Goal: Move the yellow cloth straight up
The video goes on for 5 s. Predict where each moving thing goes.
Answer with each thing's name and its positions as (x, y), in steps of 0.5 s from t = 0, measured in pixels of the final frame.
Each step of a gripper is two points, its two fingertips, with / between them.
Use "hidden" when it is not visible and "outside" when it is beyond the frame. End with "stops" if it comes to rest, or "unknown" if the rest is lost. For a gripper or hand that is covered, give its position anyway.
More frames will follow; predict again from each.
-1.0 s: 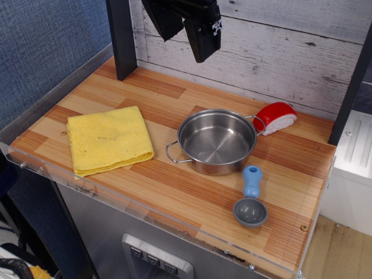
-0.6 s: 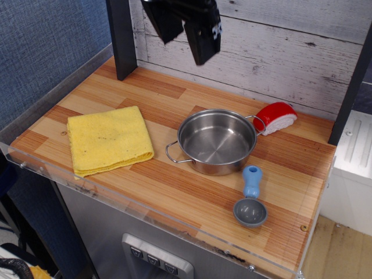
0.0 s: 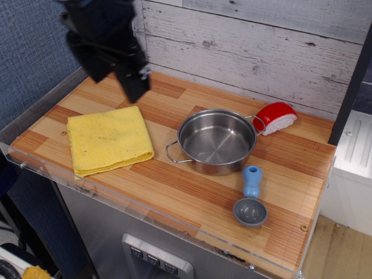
yellow folded cloth: (109, 139) (109, 139) (109, 139) (110, 138) (112, 135) (131, 115) (149, 98) (160, 92) (166, 96) stops
black robot gripper: (97, 81)/(133, 102) (73, 100)/(108, 119) (79, 123)/(112, 140) (91, 135)/(121, 153) (98, 137)/(126, 154) (119, 118)/(146, 132) (137, 99)/(163, 112) (147, 89)/(174, 101) (152, 73)/(178, 85) (147, 37)/(178, 48) outside

